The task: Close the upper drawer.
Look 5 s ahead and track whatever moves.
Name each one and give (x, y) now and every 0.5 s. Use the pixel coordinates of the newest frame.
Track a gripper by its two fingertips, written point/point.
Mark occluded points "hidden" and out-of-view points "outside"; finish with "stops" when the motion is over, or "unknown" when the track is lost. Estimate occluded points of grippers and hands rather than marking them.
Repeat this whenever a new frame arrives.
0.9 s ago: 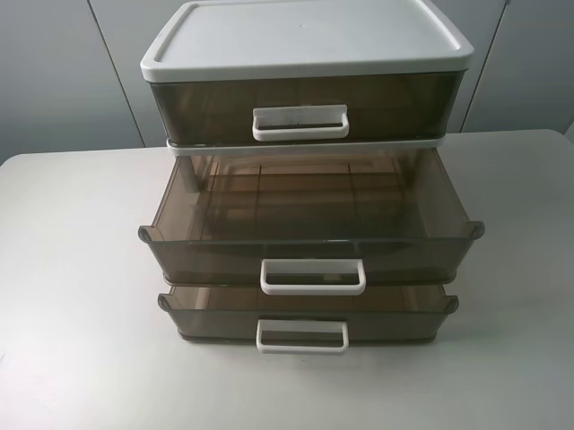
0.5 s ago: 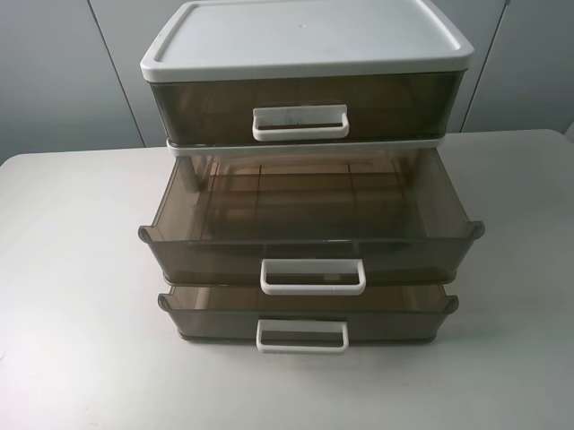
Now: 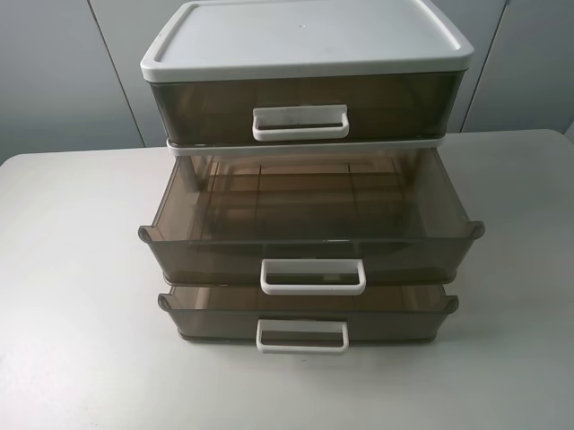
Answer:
translucent brown drawer with white handle: (309, 218) (309, 218) (309, 218) (309, 218) (309, 218) (309, 218) (309, 218) (310, 191) (308, 171) (305, 162) (304, 157)
black robot gripper: outside outside outside (405, 206)/(435, 225) (311, 336)/(377, 343) (269, 412)/(344, 410) (281, 421)/(332, 415) (298, 360)/(325, 362) (300, 321)/(319, 325) (296, 308)/(315, 312) (292, 302)/(310, 306)

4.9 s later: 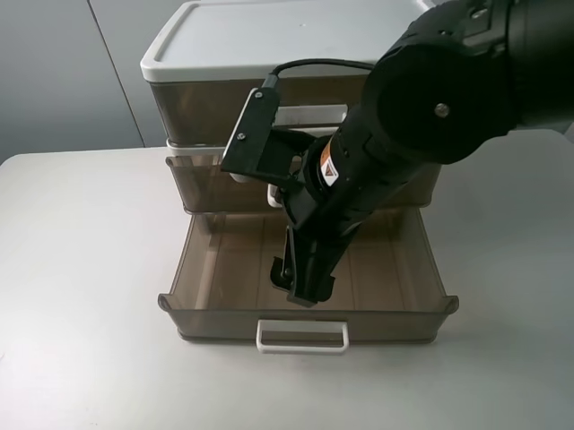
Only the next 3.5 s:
black robot gripper: (292, 302)/(310, 305) (289, 304)/(309, 308) (289, 308)/(309, 311) (291, 297)/(309, 300) (291, 289)/(309, 293) outside outside outside

